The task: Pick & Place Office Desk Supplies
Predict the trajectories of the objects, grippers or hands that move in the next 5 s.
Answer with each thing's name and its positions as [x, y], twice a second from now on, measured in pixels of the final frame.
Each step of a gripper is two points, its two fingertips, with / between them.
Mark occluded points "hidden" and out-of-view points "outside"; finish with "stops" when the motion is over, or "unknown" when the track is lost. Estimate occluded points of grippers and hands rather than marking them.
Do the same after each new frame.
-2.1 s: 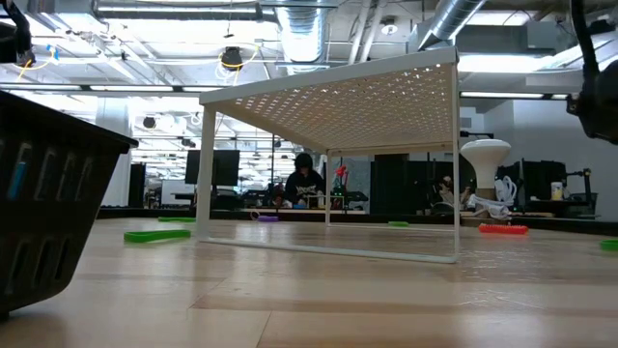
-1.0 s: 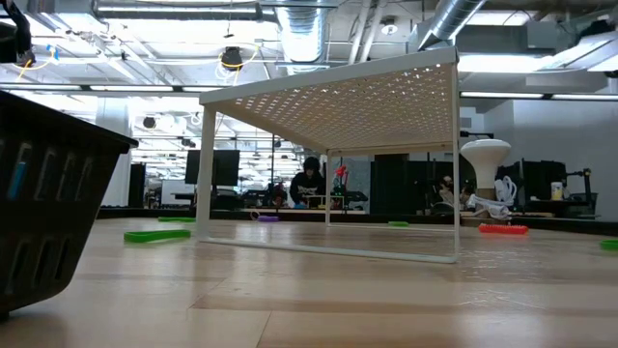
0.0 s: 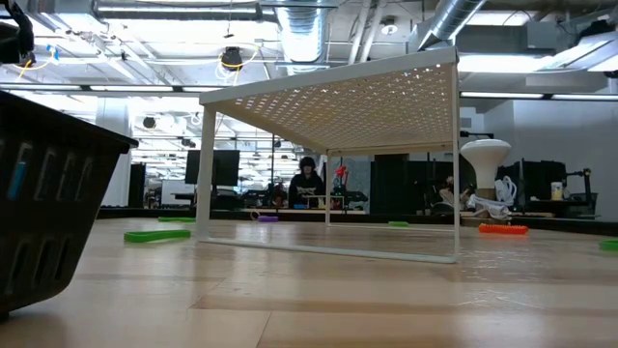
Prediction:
robot's right gripper: outside outside outside [572, 98]/[608, 104] [509, 114]/[534, 122] [499, 163]/[523, 173] [505, 182]/[529, 189] [506, 208]/[532, 212] [504, 211]/[525, 214] [505, 225]/[525, 230] [504, 225]/[521, 232]

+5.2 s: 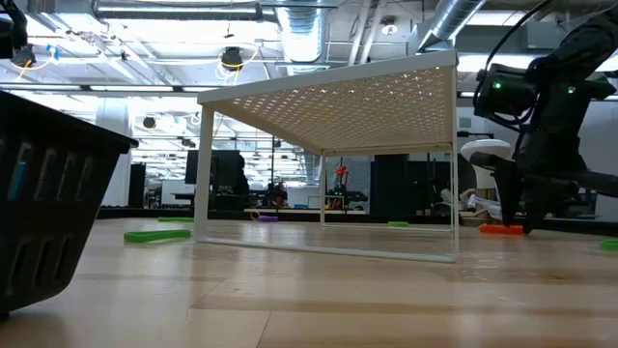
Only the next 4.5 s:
orange coil band: [503, 229] [503, 229] [515, 209] [526, 188] [533, 176] hidden hidden hidden hidden hidden
robot's right gripper: [502, 224]/[518, 231] [508, 230]/[524, 236] [517, 233]/[519, 234] [492, 191]/[492, 191] [531, 132]/[531, 132] outside outside outside outside outside

